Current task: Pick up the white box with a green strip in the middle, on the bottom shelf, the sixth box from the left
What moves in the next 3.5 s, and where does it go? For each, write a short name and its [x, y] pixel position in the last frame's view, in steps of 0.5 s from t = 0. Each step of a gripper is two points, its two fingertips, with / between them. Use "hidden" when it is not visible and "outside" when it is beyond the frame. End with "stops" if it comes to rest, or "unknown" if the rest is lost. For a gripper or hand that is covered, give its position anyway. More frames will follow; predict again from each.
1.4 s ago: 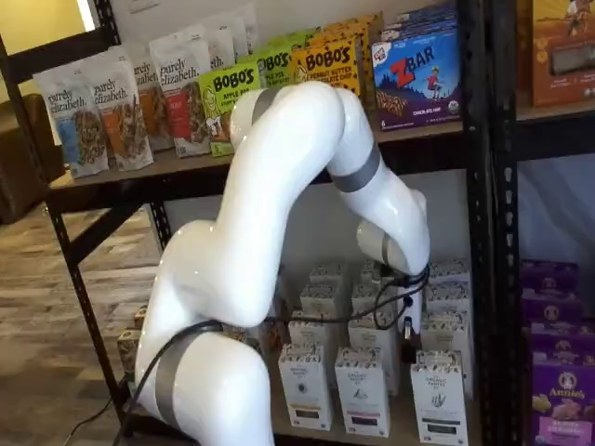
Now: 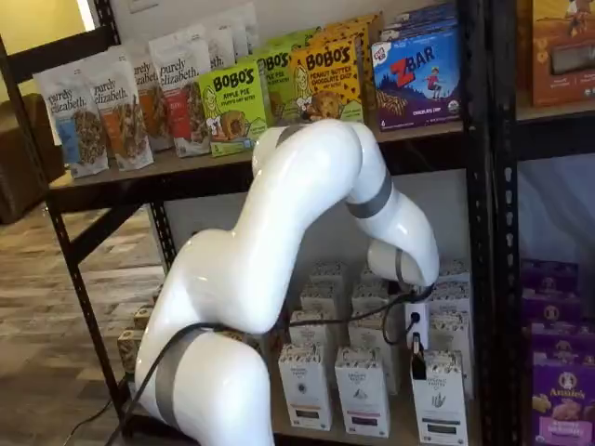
white box with green strip: [440, 399] [440, 399] [440, 399] [440, 399] [440, 399] [438, 399] [428, 400] [409, 401]
gripper: [420, 375]/[420, 345] [425, 381]/[425, 352] [426, 386]/[427, 357] [427, 386]/[428, 361] [428, 384]/[429, 364] [427, 382]/[427, 366] [418, 383]/[418, 368] [392, 381]/[394, 364]

